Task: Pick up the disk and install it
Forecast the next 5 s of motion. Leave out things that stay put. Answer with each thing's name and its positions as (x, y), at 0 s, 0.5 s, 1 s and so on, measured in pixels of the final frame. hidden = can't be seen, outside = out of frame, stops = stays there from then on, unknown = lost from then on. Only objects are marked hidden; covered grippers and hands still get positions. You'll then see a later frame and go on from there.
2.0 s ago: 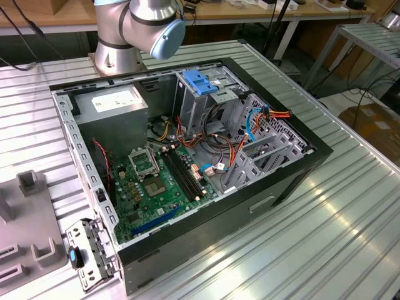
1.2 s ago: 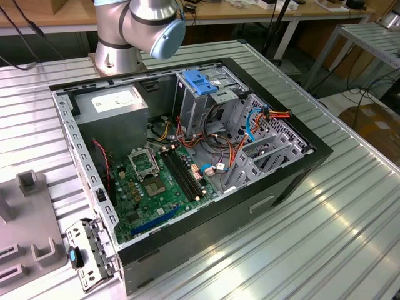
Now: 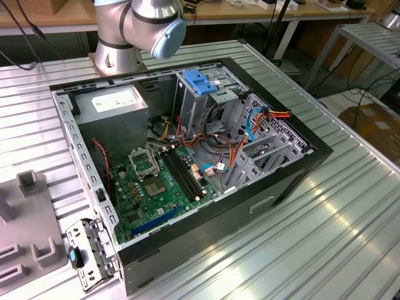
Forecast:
hard disk in blue caddy: hidden hidden hidden hidden hidden (1, 121) (2, 122) (4, 119) (7, 110) (10, 99) (12, 92)

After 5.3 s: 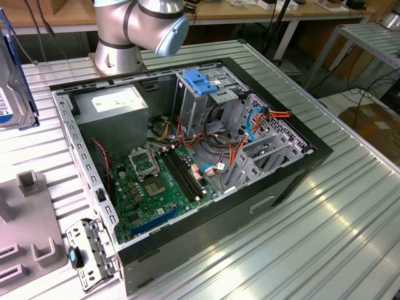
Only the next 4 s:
hard disk in blue caddy: (13, 87) (15, 83) (18, 78) (20, 77) (22, 75) (25, 74) (28, 74) (32, 73) (36, 72)

